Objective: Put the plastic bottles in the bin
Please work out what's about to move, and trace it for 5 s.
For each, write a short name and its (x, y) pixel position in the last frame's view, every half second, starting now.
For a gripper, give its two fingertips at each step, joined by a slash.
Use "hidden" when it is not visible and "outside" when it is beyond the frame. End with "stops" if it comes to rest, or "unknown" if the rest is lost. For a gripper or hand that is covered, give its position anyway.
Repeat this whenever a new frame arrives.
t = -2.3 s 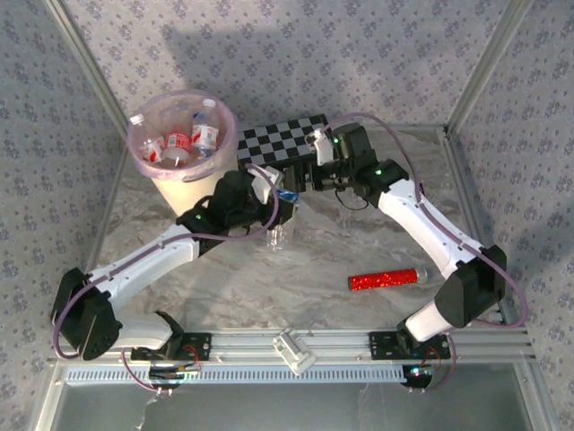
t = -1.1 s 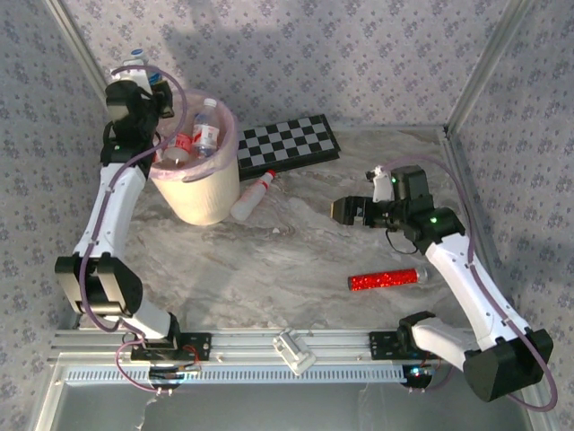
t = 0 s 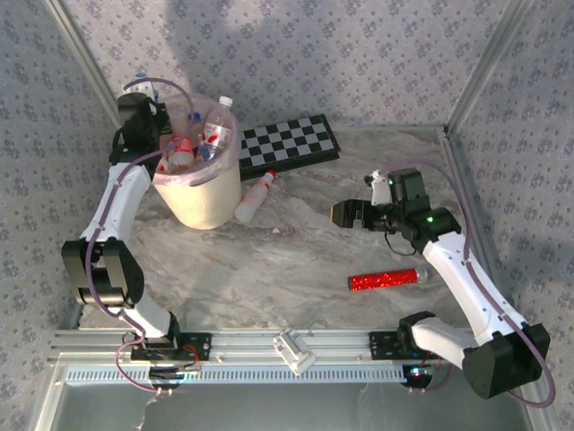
blue-label clear bottle: (154, 110) (159, 118) (166, 127) (171, 132) (174, 134) stops
red-capped translucent bottle: (254, 198) (258, 198) (259, 199) (260, 199) (259, 199) (259, 199) (258, 199) hidden (259, 199) (262, 199) (267, 199)
red-label clear bottle: (182, 144) (186, 147) (191, 150) (193, 151) stops
white-capped clear bottle: (156, 158) (158, 163) (161, 166) (161, 168) stops
robot's left gripper: (144, 110)/(157, 108) (153, 117)/(166, 116) (149, 120)/(176, 119) (150, 104)/(165, 103) (168, 117)/(174, 117) (158, 117)/(173, 115) (194, 105)/(219, 110) (295, 164)/(316, 183) (270, 187)/(296, 205) (255, 190)/(280, 204) (261, 194)/(274, 202)
robot's right gripper: (333, 214)/(360, 216) (332, 215)/(358, 217) (329, 217)/(355, 219) (327, 218)/(353, 220) (325, 220)/(352, 221) (317, 225)/(344, 224) (323, 213)/(350, 216) (369, 209)/(393, 225) (376, 217)/(397, 236) stops

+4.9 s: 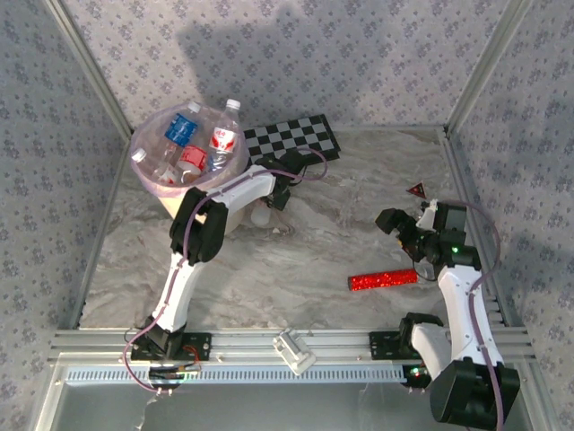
red-capped translucent bottle: (264, 198) (280, 201) (289, 198) (289, 186) (290, 176) (297, 177) (295, 188) (291, 193) (247, 154) (191, 124) (166, 123)
robot's left gripper: (258, 193)/(275, 202) (281, 202)/(291, 208) (289, 207)/(299, 213) (296, 198)/(306, 204) (286, 179)/(293, 179) (296, 181)/(301, 182) (281, 164)/(294, 165) (289, 161)/(297, 161) (265, 120)/(269, 120) (132, 74)/(143, 75) (157, 88)/(166, 89)
robot's right gripper: (378, 220)/(398, 239) (370, 215)/(386, 231) (343, 204)/(358, 212) (319, 187)/(333, 188) (308, 220)/(316, 212) (294, 216)/(298, 204) (295, 222)/(298, 213) (293, 229)/(295, 220) (288, 223)/(296, 204) (297, 221)/(309, 207) (300, 226)/(313, 213)

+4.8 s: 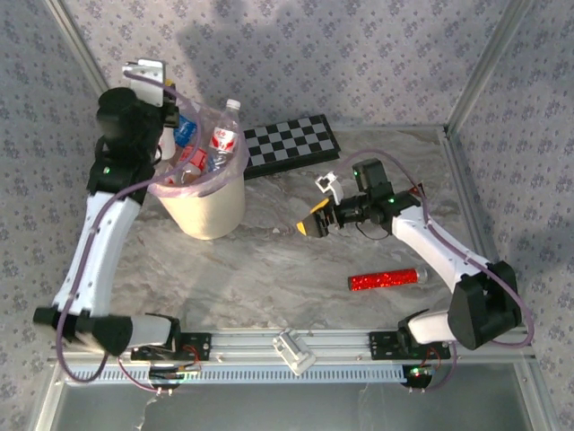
blue-label clear bottle: (178, 137) (178, 136) (171, 136) (161, 137) (152, 137) (151, 137) (149, 138) (147, 138) (146, 137) (145, 137) (151, 138)
red-capped translucent bottle: (164, 120) (169, 127) (170, 139) (169, 147) (167, 151) (169, 151) (172, 152) (171, 152) (170, 152) (169, 152) (174, 151)
cream bin with pink liner: (194, 170) (194, 171) (191, 175) (189, 180) stops
clear bottle with red-and-white label: (223, 138) (222, 138) (219, 135) (216, 133) (215, 134) (215, 134) (215, 135) (213, 135) stops
red-label clear bottle: (194, 154) (193, 156) (192, 160) (192, 164) stops
white-capped clear bottle: (157, 170) (157, 171) hidden hidden (159, 193) stops
robot's left gripper: (153, 80)/(163, 82) (164, 92)/(173, 93) (162, 104)/(170, 104) (164, 126)/(172, 125) (154, 120)/(183, 120) (157, 114)/(171, 114) (171, 132)/(177, 132) (166, 135)/(186, 133) (135, 120)/(165, 117) (78, 162)/(104, 148) (118, 146)/(134, 133)
robot's right gripper: (299, 226)/(312, 214) (301, 228)/(315, 216) (301, 228)/(315, 215) (302, 227)/(316, 215) (302, 226)/(318, 214) (282, 191)/(302, 179) (257, 159)/(274, 153) (225, 146)/(250, 140) (221, 147)/(250, 138) (305, 137)/(337, 133) (346, 165)/(375, 168)

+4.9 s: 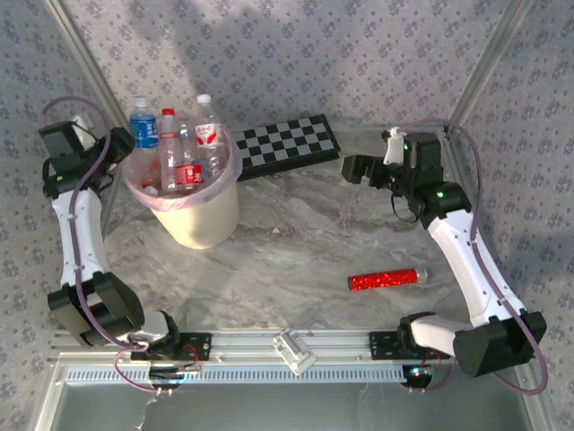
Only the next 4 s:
blue-label clear bottle: (146, 138) (170, 139) (220, 156) (248, 175) stops
red-capped translucent bottle: (170, 152) (190, 152) (230, 177) (248, 199) stops
cream bin with pink liner: (187, 181) (198, 181) (226, 203) (239, 221) stops
clear bottle with red-and-white label: (209, 136) (220, 140) (253, 178) (270, 211) stops
red-label clear bottle: (187, 163) (194, 169) (217, 192) (227, 210) stops
white-capped clear bottle: (159, 193) (168, 194) (191, 213) (204, 223) stops
robot's left gripper: (112, 151)/(127, 137) (143, 143)/(158, 133) (191, 143)/(205, 138) (186, 140)/(212, 132) (120, 202)/(150, 185) (140, 225)/(168, 211) (149, 214)/(178, 205) (157, 209)/(188, 203) (157, 209)/(188, 204)
robot's right gripper: (346, 163)/(375, 166) (345, 169)/(373, 172) (353, 170)/(381, 174) (366, 183)/(396, 190) (388, 207)/(421, 214) (393, 212)/(425, 219) (395, 202)/(427, 208) (391, 205)/(422, 210) (390, 205)/(421, 209)

